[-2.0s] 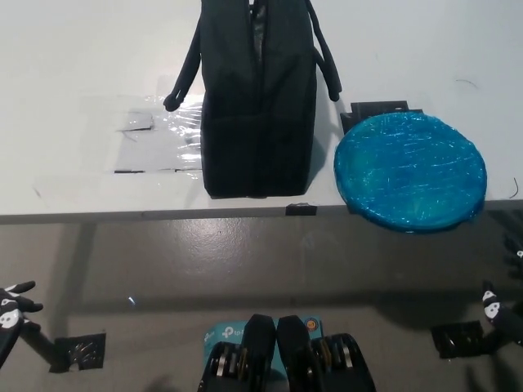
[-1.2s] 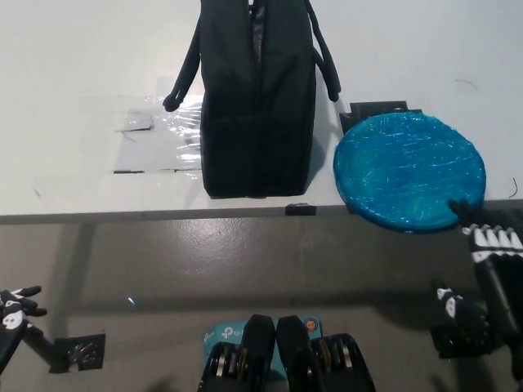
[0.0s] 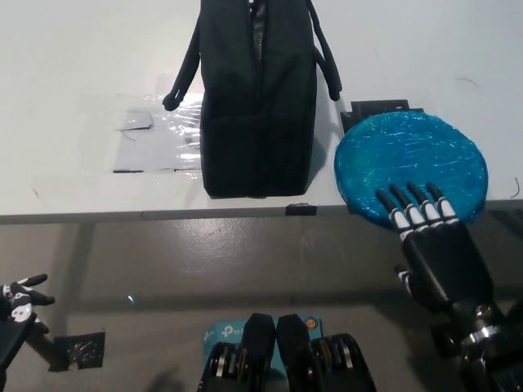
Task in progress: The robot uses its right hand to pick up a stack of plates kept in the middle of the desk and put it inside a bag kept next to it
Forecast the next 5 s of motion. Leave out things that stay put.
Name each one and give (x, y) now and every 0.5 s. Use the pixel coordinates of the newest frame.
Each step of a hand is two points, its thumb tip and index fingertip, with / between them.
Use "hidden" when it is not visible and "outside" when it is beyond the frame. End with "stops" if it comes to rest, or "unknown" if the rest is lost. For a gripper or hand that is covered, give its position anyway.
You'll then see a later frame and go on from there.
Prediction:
blue wrapped stack of plates: (410, 171) (410, 171) (410, 171) (410, 171) (409, 160) (413, 136) (415, 122) (423, 107) (455, 96) (469, 97) (447, 36)
left robot hand: (55, 301)/(47, 277) (53, 305)/(45, 282) (60, 308)/(55, 285) (64, 306)/(60, 285) (65, 310)/(64, 290) (68, 311)/(65, 289) (76, 310)/(76, 290) (80, 310)/(79, 291) (80, 312)/(80, 292) (81, 315)/(80, 296) (82, 317)/(81, 299)
right robot hand: (397, 267)/(378, 192) (408, 258)/(395, 185) (408, 229)/(394, 167) (394, 265)/(381, 197) (420, 212)/(413, 156) (431, 177)/(424, 137) (426, 163)/(423, 135) (439, 149)/(446, 122) (474, 127)/(483, 105) (501, 118)/(509, 103) (508, 34)/(508, 21)

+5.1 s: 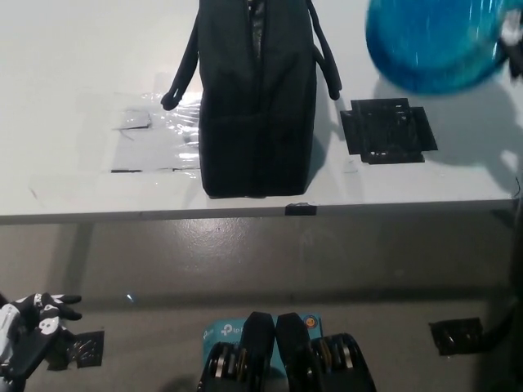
blue wrapped stack of plates: (440, 20) (421, 0) (352, 0) (313, 0) (298, 5) (293, 15) (279, 22) (269, 28) (277, 40) (276, 54) (282, 67)
black fabric bag: (257, 91) (257, 91) (257, 91) (255, 92) (261, 92) (269, 91) (268, 91) (263, 92) (270, 93) (270, 95) (272, 97)
left robot hand: (82, 317)/(81, 299) (82, 317)/(82, 299) (82, 318)/(82, 301) (84, 320)/(85, 303) (87, 321)/(89, 305) (92, 322)/(93, 305) (94, 324)/(96, 307) (97, 327)/(100, 311) (101, 330)/(104, 313) (109, 330)/(111, 312) (113, 331)/(114, 314)
right robot hand: (508, 13)/(507, 0) outside outside outside outside outside outside (258, 0)/(278, 0) (264, 1)/(286, 0) (261, 3)/(284, 0) (258, 20)/(288, 12)

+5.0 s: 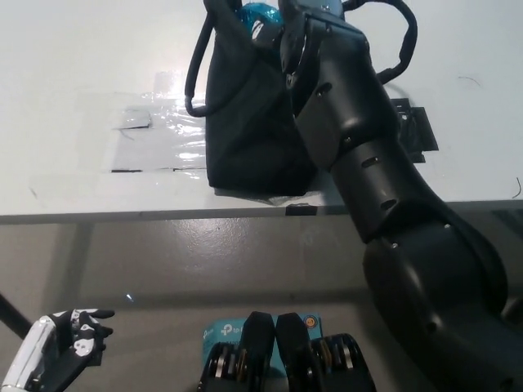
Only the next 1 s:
left robot hand: (113, 331)/(114, 314) (115, 344)/(119, 327) (115, 347)/(119, 330)
right robot hand: (258, 20)/(288, 12) (248, 31)/(278, 10) outside

